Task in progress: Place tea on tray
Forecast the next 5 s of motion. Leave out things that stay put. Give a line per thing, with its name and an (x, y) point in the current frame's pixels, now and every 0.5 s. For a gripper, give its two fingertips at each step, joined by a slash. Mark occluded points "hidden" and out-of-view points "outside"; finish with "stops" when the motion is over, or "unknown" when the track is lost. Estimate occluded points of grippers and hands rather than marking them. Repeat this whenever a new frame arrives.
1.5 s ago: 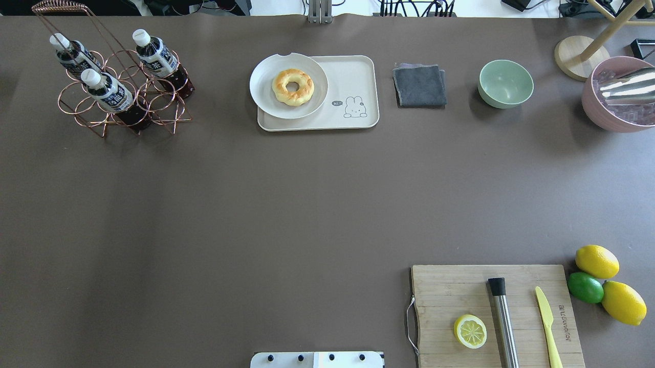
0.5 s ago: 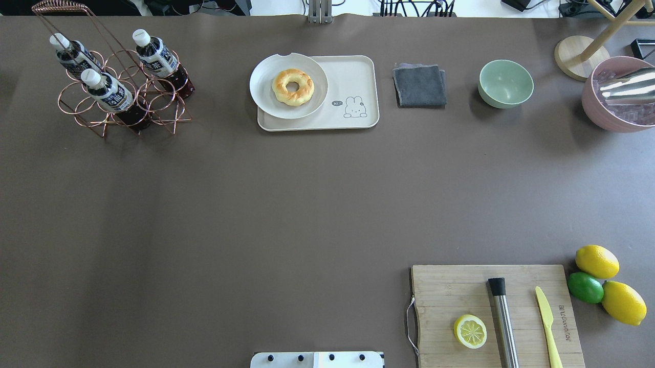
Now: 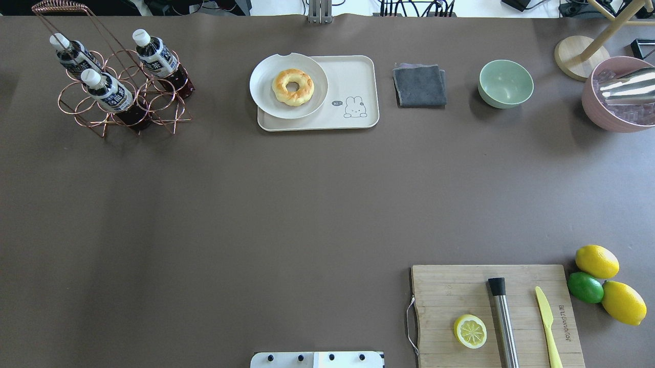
tea bottle with white cap: (118, 101) (118, 101) (118, 101) (118, 101) (118, 101) (118, 101) (118, 101) (118, 101) (117, 101) (106, 88) (85, 76)
robot's left gripper: outside outside outside outside (24, 100)/(64, 104) (53, 77)/(94, 83) (69, 71)/(109, 76) (76, 73)/(111, 77) (86, 76)/(104, 78) (81, 71)/(96, 73) (36, 38)/(53, 40)

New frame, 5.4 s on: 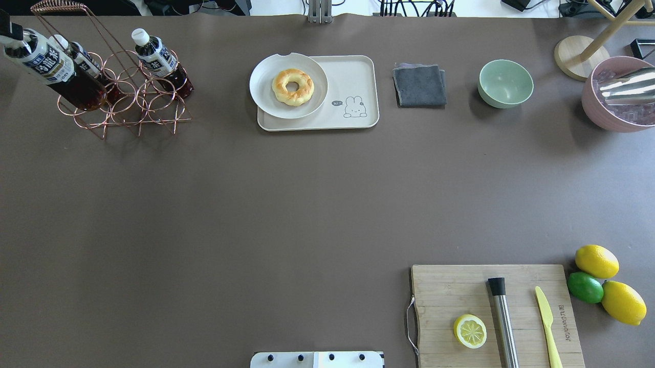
tea bottle with white cap: (58, 71) (98, 96) (179, 124) (263, 153) (312, 189) (319, 206) (319, 211) stops
robot's left gripper: outside/(18, 32) (40, 52)/(61, 51) (173, 70)/(194, 69) (267, 101)/(286, 100) (306, 168)/(324, 167) (313, 182)/(330, 181) (313, 185)/(330, 184) (312, 186)/(329, 185) (308, 186)/(329, 186) (292, 180)/(341, 179) (232, 155)/(282, 158)
robot's right gripper: outside outside outside outside outside outside outside outside outside outside (550, 139)/(590, 141)

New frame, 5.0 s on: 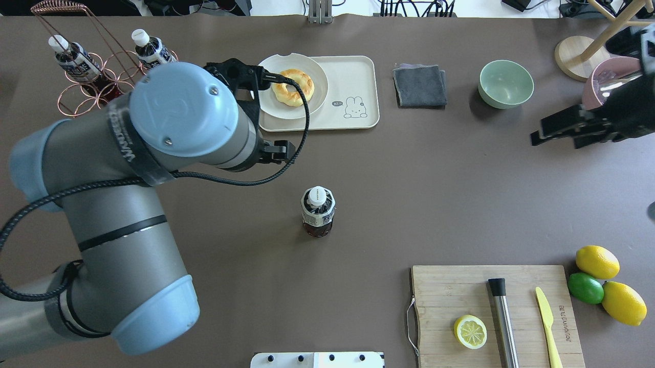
tea bottle with white cap: (318, 212) (318, 212) (318, 212) (318, 212) (318, 212) (318, 212) (318, 212) (320, 201) (324, 185) (345, 150) (368, 113)
robot's left gripper: (227, 153)/(276, 156) (153, 124)/(201, 133) (81, 116)/(126, 129) (9, 120)/(52, 134) outside/(35, 132) outside/(29, 132) outside/(27, 133) outside/(27, 133) outside/(21, 134) outside outside
robot's right gripper: (536, 140)/(576, 143) (387, 174)/(434, 182) (320, 203)/(371, 209) (297, 204)/(344, 204) (291, 199)/(334, 193) (292, 200)/(333, 194) (299, 199)/(326, 195) (304, 197)/(321, 195) (309, 176)/(327, 175) (335, 130)/(353, 129) (361, 88)/(379, 86)

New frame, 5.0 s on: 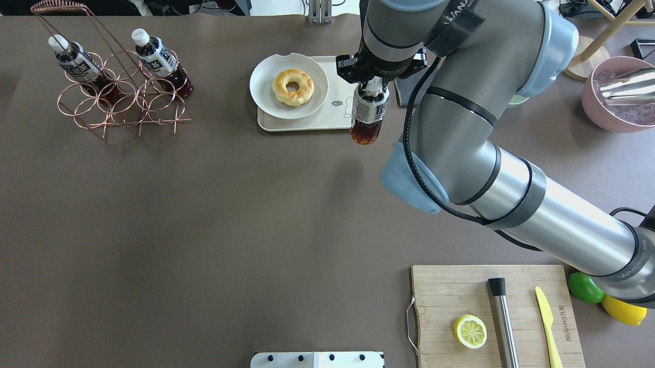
tea bottle with white cap: (369, 110) (361, 80) (352, 66) stops
robot's right gripper: (362, 85)/(379, 84) (355, 52)/(371, 52) (345, 42)/(360, 41) (345, 43)/(360, 43) (347, 43)/(362, 43) (338, 39)/(371, 38) (375, 42)/(418, 41) (481, 82)/(527, 74) (594, 106)/(638, 90) outside outside

